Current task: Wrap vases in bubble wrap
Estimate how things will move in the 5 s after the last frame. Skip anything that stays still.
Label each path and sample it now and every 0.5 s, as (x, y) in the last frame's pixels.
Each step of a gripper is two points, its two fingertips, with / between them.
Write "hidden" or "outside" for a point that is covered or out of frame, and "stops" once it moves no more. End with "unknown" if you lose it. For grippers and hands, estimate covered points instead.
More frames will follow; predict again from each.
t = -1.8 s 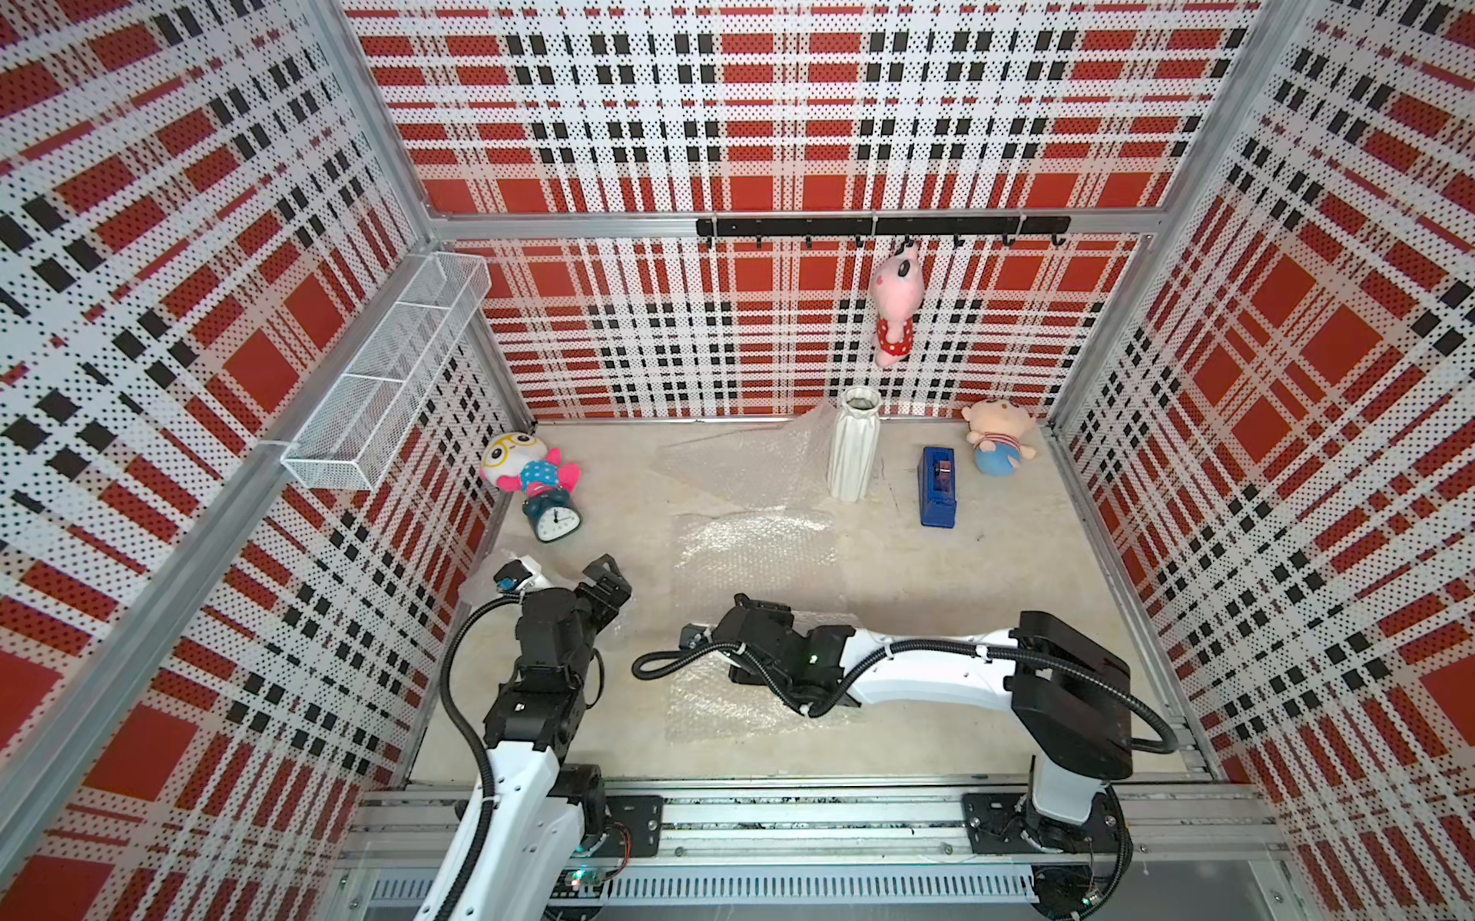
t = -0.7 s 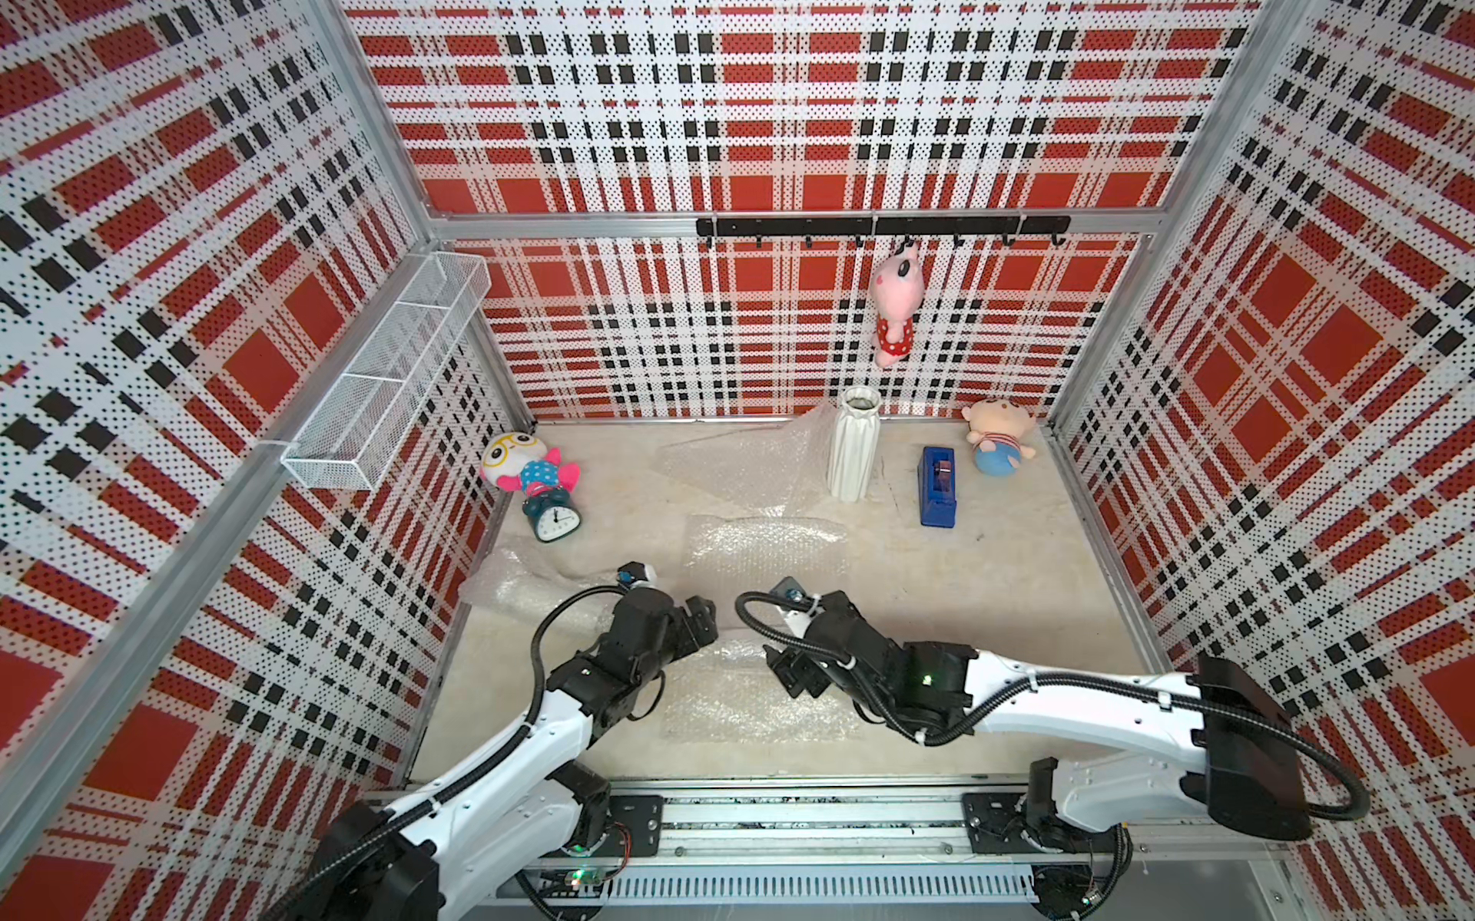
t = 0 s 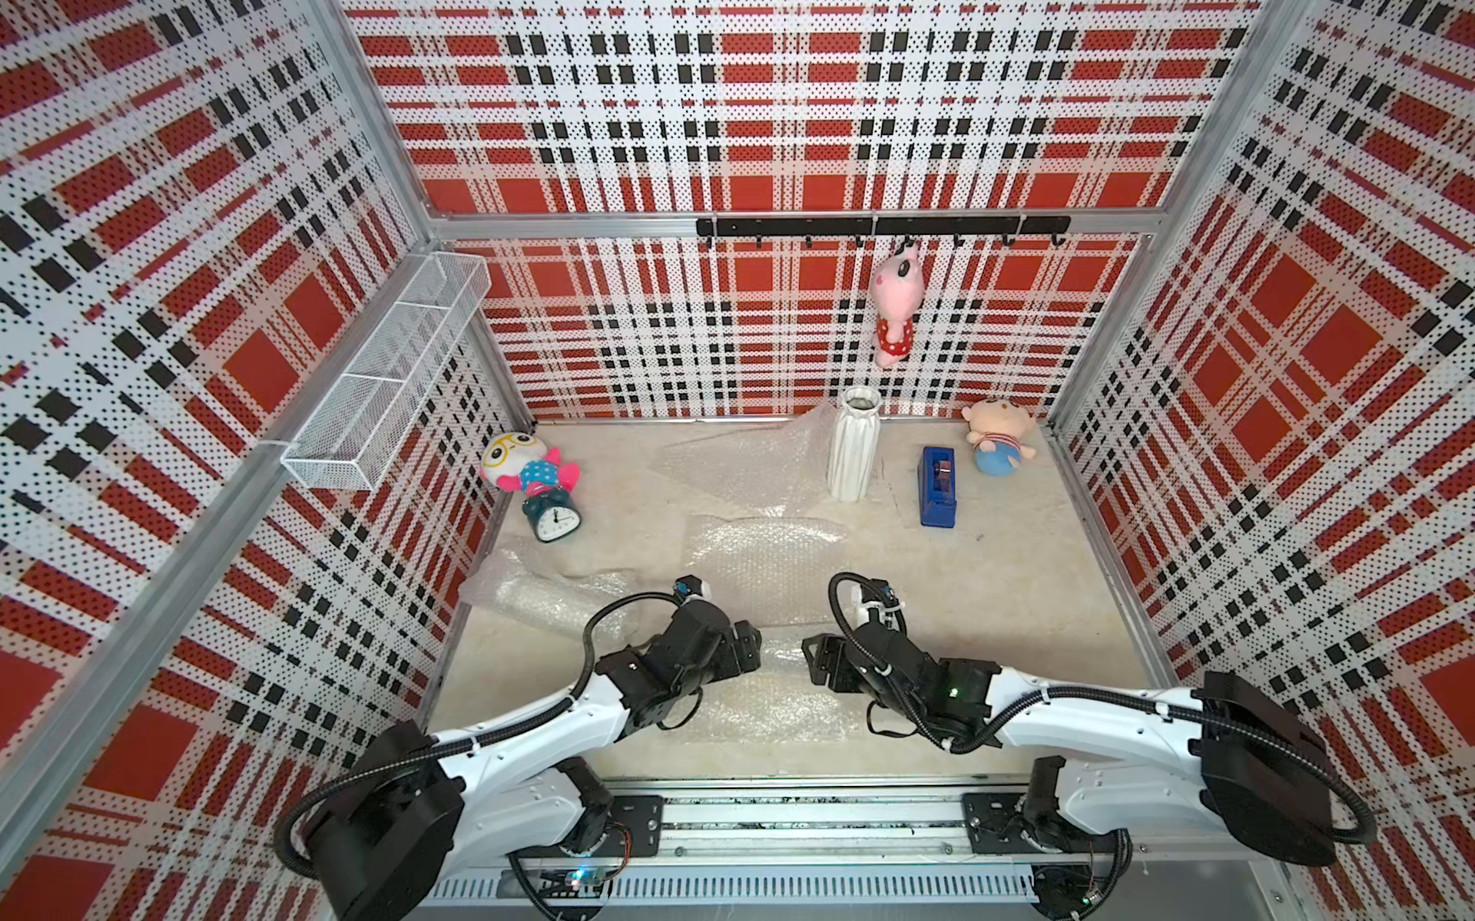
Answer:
bubble wrap sheet: (763, 626) (763, 626) (763, 626) (763, 626) (763, 626) (763, 625) (763, 623) (764, 616) (765, 603) (765, 591) (765, 585)
robot's left gripper: (711, 648)/(760, 636) (718, 644)/(767, 635) (696, 641)/(746, 628) (696, 650)/(746, 636) (673, 628)/(719, 606) (645, 615)/(688, 588) (643, 617)/(687, 589) (662, 634)/(709, 611) (669, 626)/(718, 606) stops
robot's right gripper: (805, 644)/(847, 647) (798, 644)/(837, 642) (781, 664)/(820, 656) (774, 657)/(823, 645) (795, 678)/(837, 644) (784, 761)/(800, 718) (781, 741)/(789, 717) (787, 713)/(787, 712) (787, 680)/(788, 679) (788, 652)/(789, 651) (787, 636)/(793, 627)

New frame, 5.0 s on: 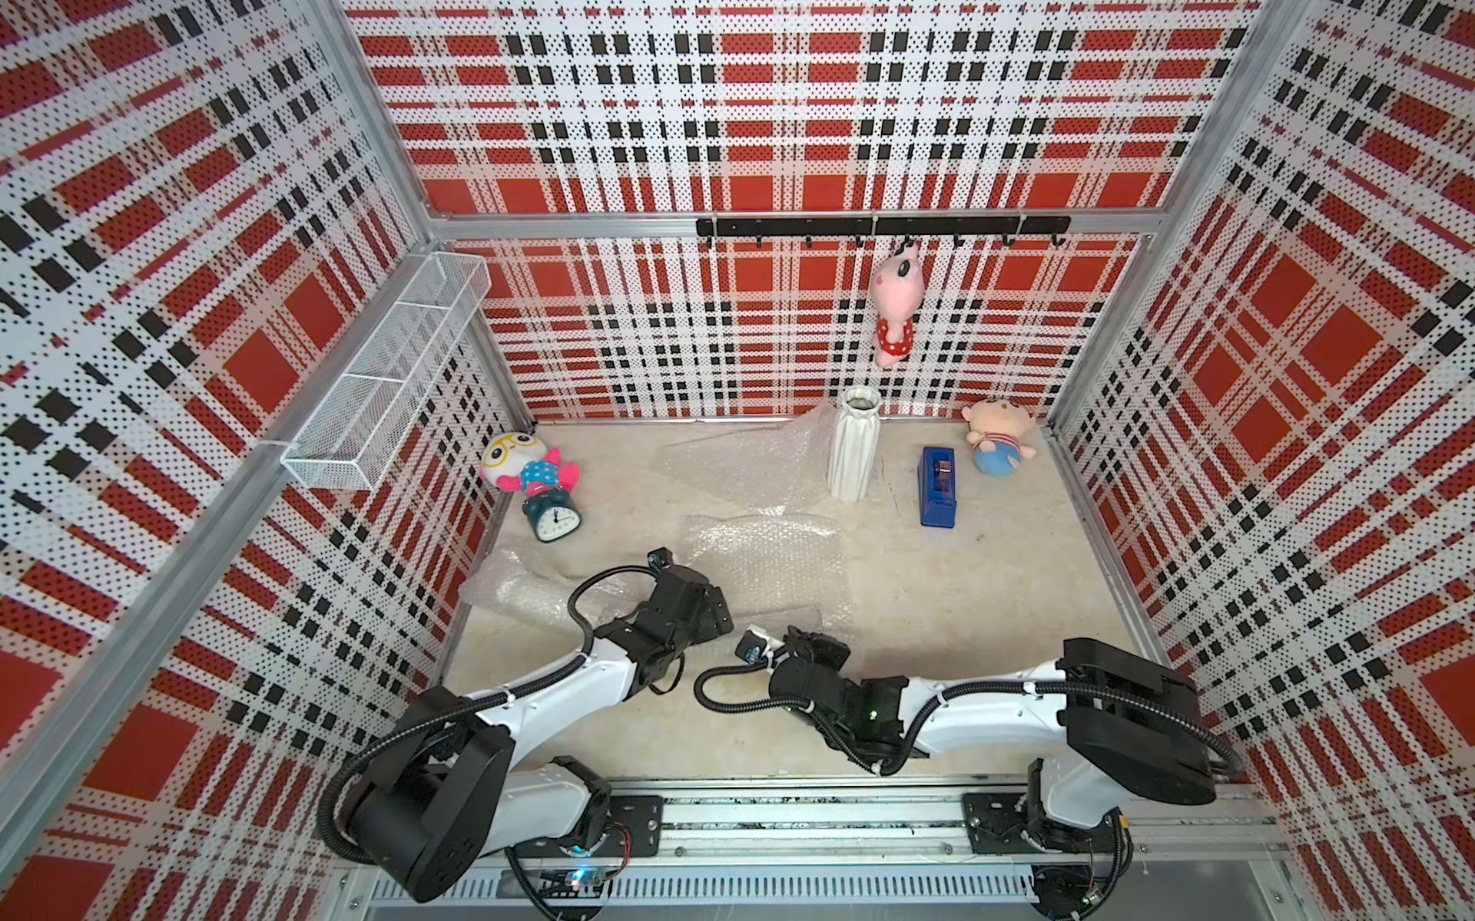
clear glass vase: (761, 626) (761, 622) (761, 612) (762, 611) (763, 609) (763, 608) (763, 608) (761, 601) (761, 594) (760, 594) (767, 619)
robot's left gripper: (676, 619)/(724, 603) (674, 614)/(721, 598) (635, 577)/(682, 553) (671, 622)/(716, 604) (678, 618)/(723, 599) (678, 617)/(722, 598) (676, 616)/(721, 597) (666, 611)/(711, 591) (662, 601)/(707, 581) (626, 577)/(673, 548) (632, 600)/(679, 571)
robot's right gripper: (787, 636)/(793, 627) (783, 621)/(794, 605) (778, 600)/(791, 583) (777, 595)/(791, 578) (777, 592)/(804, 561) (779, 631)/(795, 570) (777, 659)/(775, 598) (771, 642)/(769, 584) (771, 626)/(769, 578) (763, 629)/(769, 582) (738, 637)/(766, 601)

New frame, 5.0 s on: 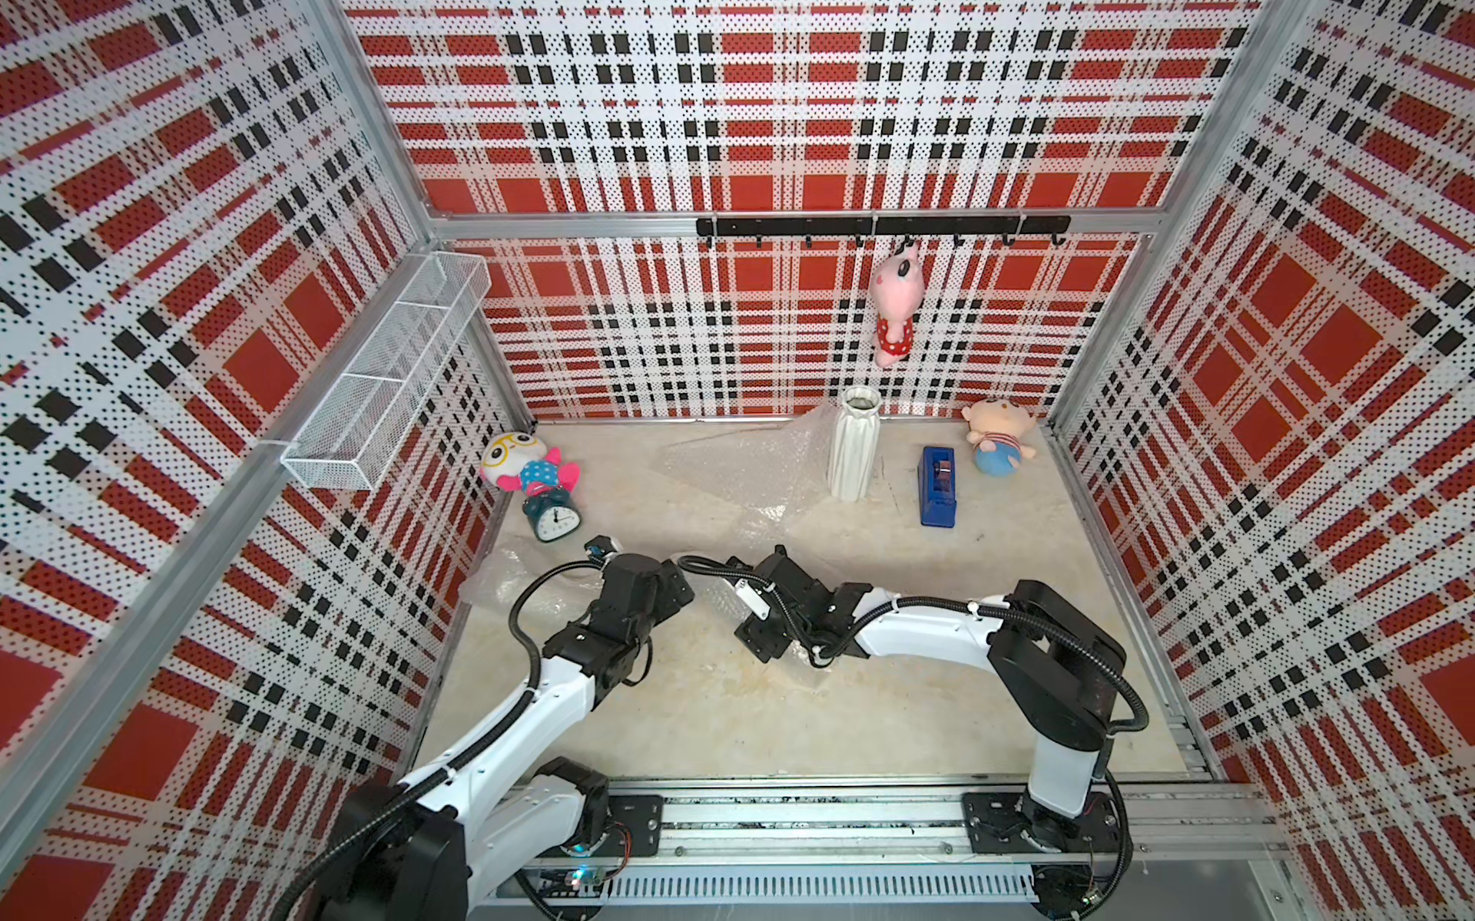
robot's left gripper: (632, 600)/(679, 571) (662, 605)/(710, 580) (680, 599)/(725, 577) (688, 597)/(733, 577) (697, 595)/(741, 576) (698, 595)/(742, 576) (699, 594)/(743, 576) (697, 590)/(745, 570) (692, 580)/(740, 556) (722, 590)/(760, 574) (730, 585)/(765, 573)
robot's right gripper: (738, 637)/(766, 601) (726, 624)/(761, 614) (719, 624)/(752, 622) (723, 622)/(757, 614) (735, 624)/(778, 607) (738, 650)/(784, 615) (735, 657)/(781, 620) (738, 650)/(778, 626) (756, 636)/(789, 634) (757, 632)/(786, 638) (766, 621)/(800, 620)

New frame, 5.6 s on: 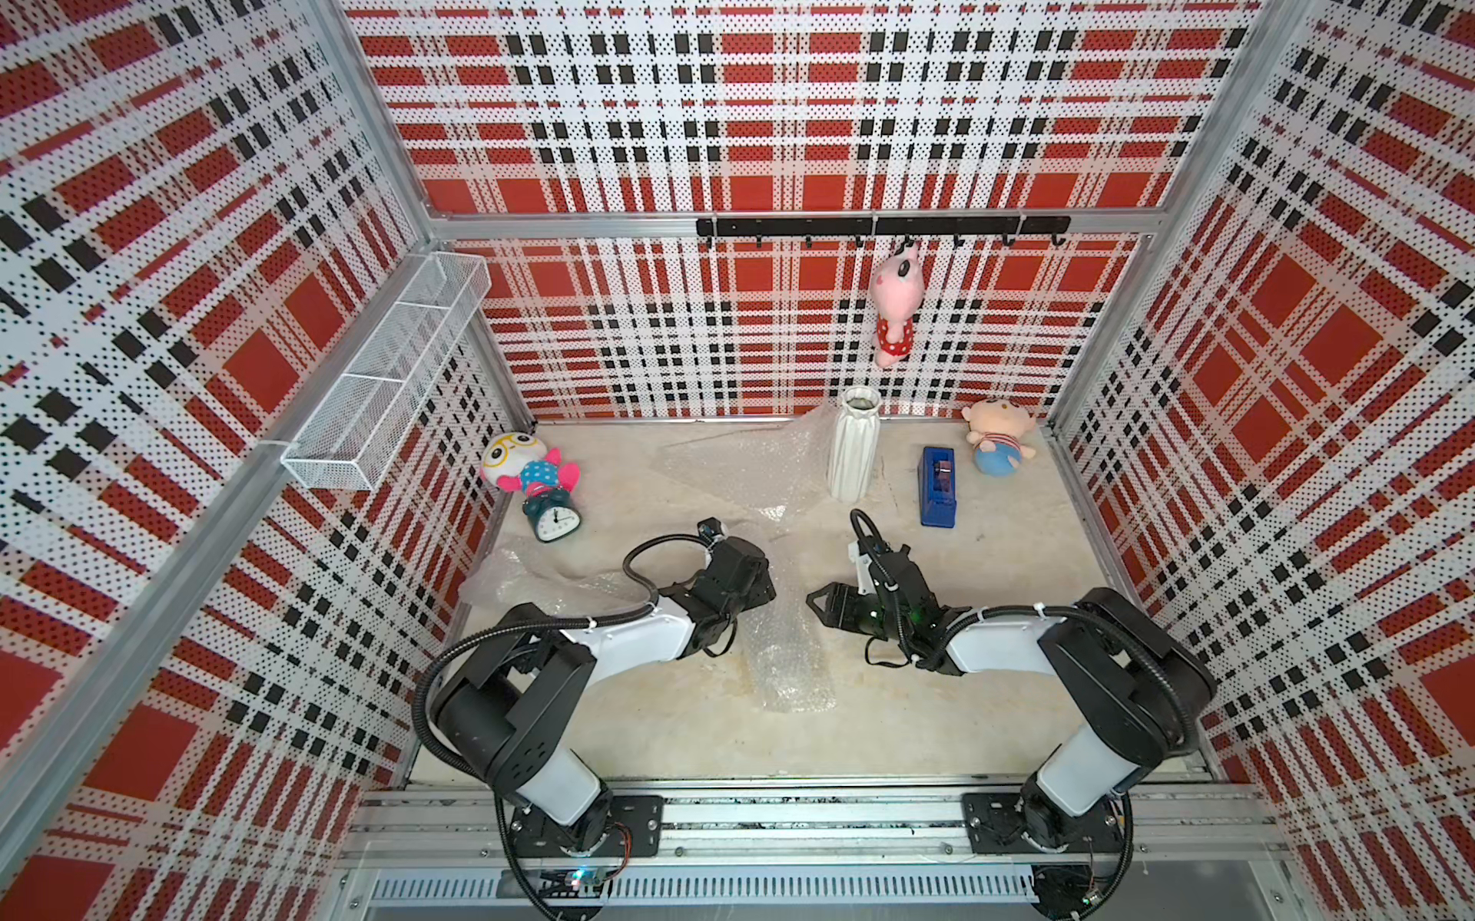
robot's right gripper: (808, 599)/(830, 604) (788, 591)/(798, 594) (780, 589)/(781, 589) (770, 591)/(771, 591) (766, 591)/(766, 591) (764, 592)/(766, 592) (760, 595)/(764, 594) (770, 572)/(789, 567) (885, 526)/(909, 529) (963, 478)/(982, 486) (957, 485)/(970, 494)

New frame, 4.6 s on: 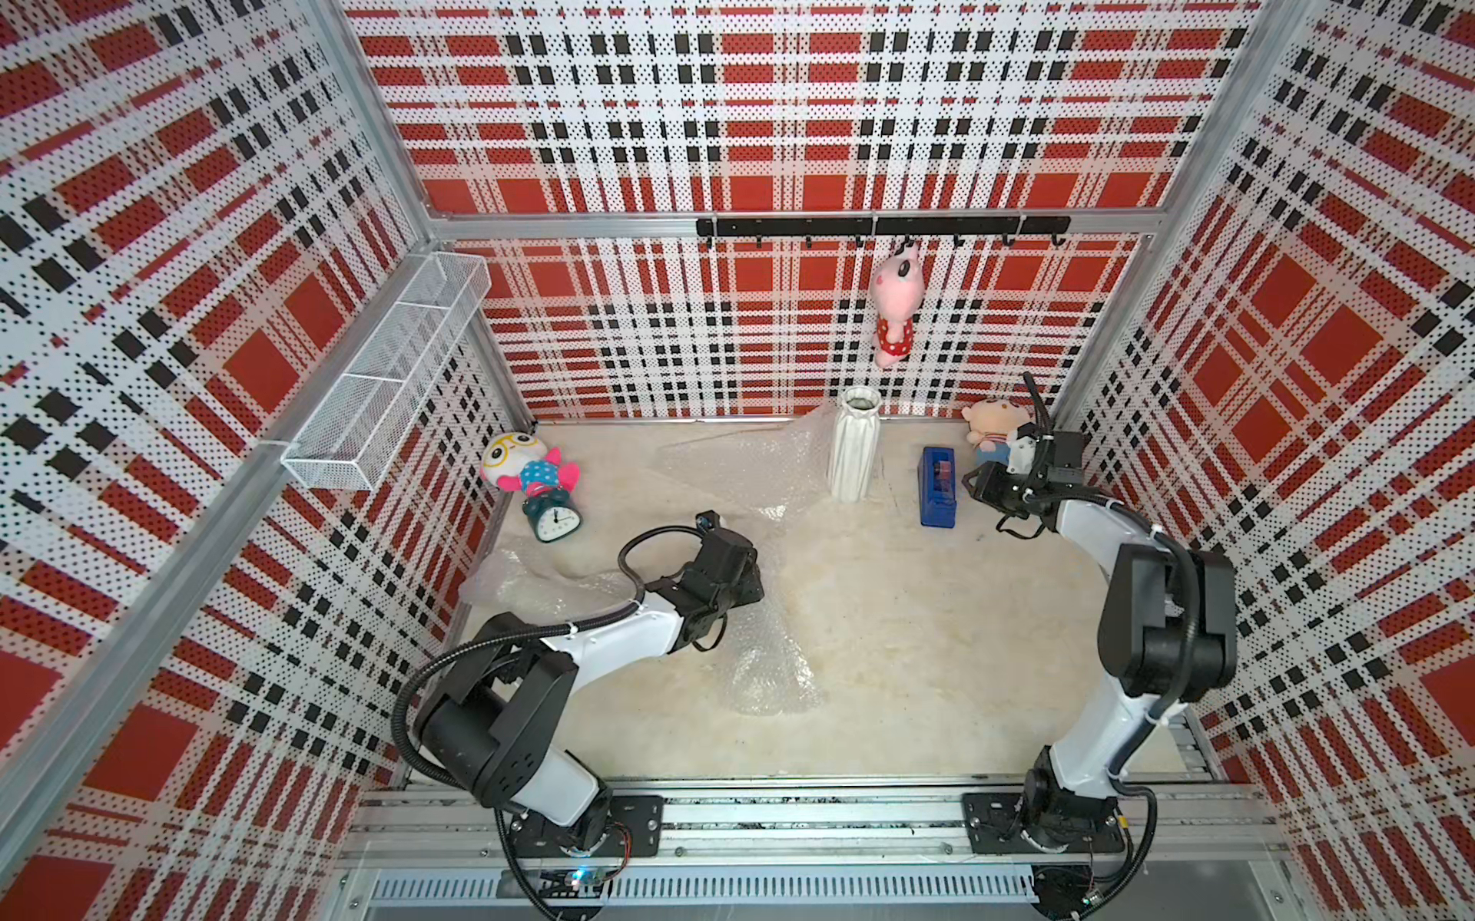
robot's right gripper: (966, 478)/(983, 487) (955, 482)/(967, 490) (949, 483)/(958, 489) (948, 484)/(955, 489) (948, 484)/(956, 490) (945, 487)/(952, 493) (943, 484)/(950, 489) (943, 485)/(947, 489) (944, 484)/(945, 485) (950, 484)/(951, 484) (941, 538)/(941, 538)

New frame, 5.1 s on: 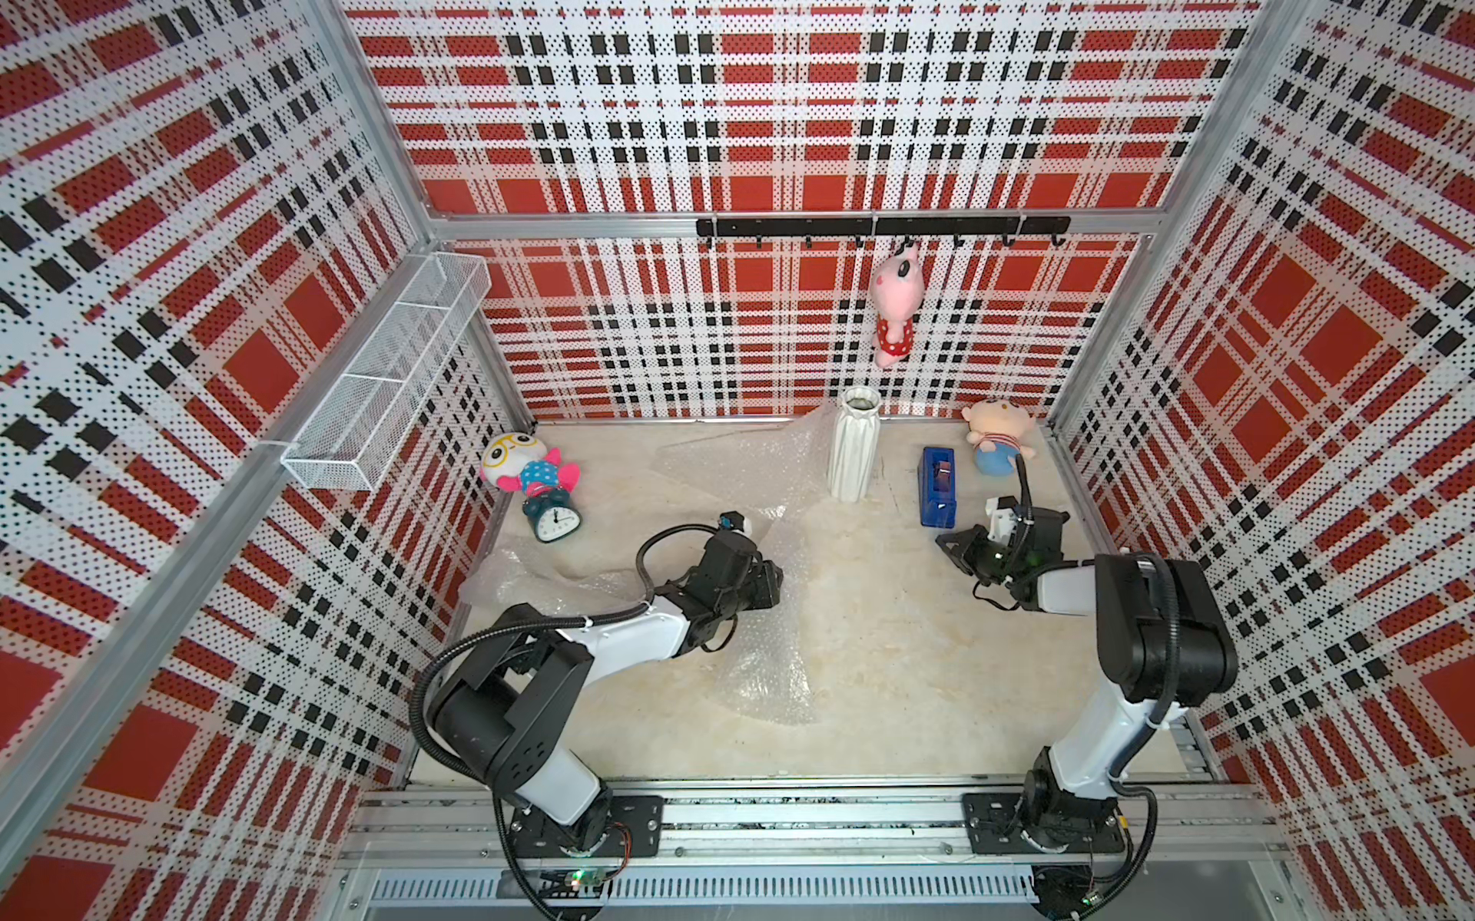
robot's right gripper: (937, 540)/(937, 541) (928, 539)/(928, 539) (910, 557)/(910, 558) (849, 542)/(850, 542) (805, 594)/(806, 594) (793, 569)/(794, 569) (774, 540)/(775, 539) (791, 578)/(792, 578) (798, 585)/(798, 585) (798, 579)/(798, 578) (796, 569)/(796, 568)

